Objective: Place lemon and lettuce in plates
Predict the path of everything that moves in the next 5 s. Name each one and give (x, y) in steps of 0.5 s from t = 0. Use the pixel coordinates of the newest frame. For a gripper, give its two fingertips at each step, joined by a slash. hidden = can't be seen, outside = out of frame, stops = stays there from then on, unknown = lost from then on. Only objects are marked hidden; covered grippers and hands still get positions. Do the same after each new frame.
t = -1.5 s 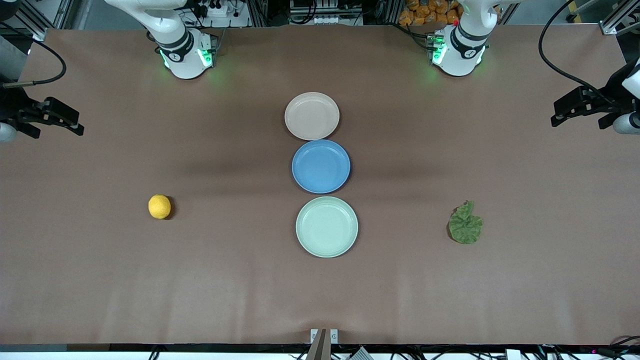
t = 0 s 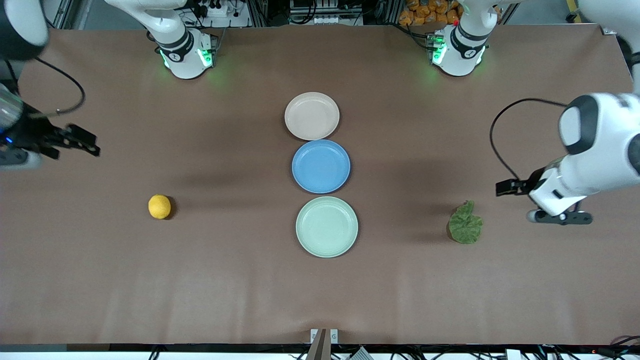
yellow lemon: (159, 207) (159, 207) (159, 207) (159, 207) (159, 207) (161, 207) (164, 205) (170, 199) (191, 182) (229, 168) (256, 152)
green lettuce leaf: (465, 224) (465, 224) (465, 224) (465, 224) (465, 225) (463, 229) (456, 234) (412, 231) (380, 229) (343, 221) (337, 224)
robot's left gripper: (498, 194)/(530, 195) (474, 209)/(503, 211) (457, 217)/(483, 219) (454, 217)/(472, 219) (461, 220)/(463, 220) (466, 225)/(467, 226) (456, 227)/(457, 227) (410, 222)/(411, 222) (376, 222)/(377, 221) (336, 215)/(337, 215) (330, 219)/(339, 216)
robot's right gripper: (60, 155)/(98, 152) (96, 185)/(129, 183) (122, 197)/(151, 195) (136, 206)/(163, 205) (147, 206)/(172, 204) (152, 206)/(173, 204) (155, 205)/(173, 204) (161, 200)/(179, 199) (183, 180)/(202, 181) (220, 165)/(241, 168) (245, 148)/(265, 153)

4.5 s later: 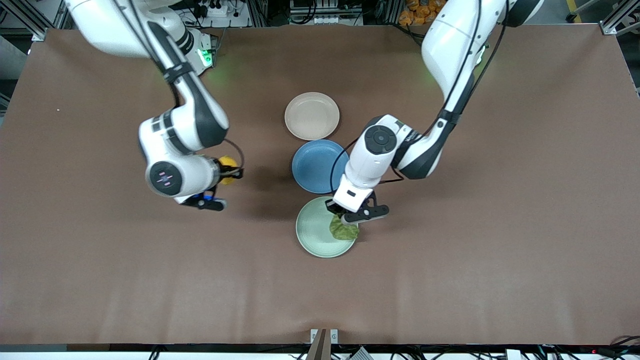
yellow lemon: (227, 169) (253, 153) (287, 135) (303, 122) (309, 114) stops
robot's left gripper: (339, 216)/(339, 215) (331, 218)/(338, 216) (335, 228)/(357, 222) (385, 237)/(415, 231) (455, 219)/(491, 218) (493, 189)/(532, 186) (517, 161)/(558, 158) (533, 143)/(576, 139) (540, 138)/(583, 135) (543, 136)/(585, 133) (548, 134)/(591, 131)
robot's right gripper: (217, 167)/(237, 170) (243, 150)/(263, 155) (272, 133)/(291, 140) (297, 111)/(315, 118) (303, 105)/(319, 111) (296, 103)/(318, 113) (266, 119)/(290, 130) (210, 150)/(237, 155) (169, 168)/(197, 170) (135, 176)/(165, 172) (97, 171)/(131, 166)

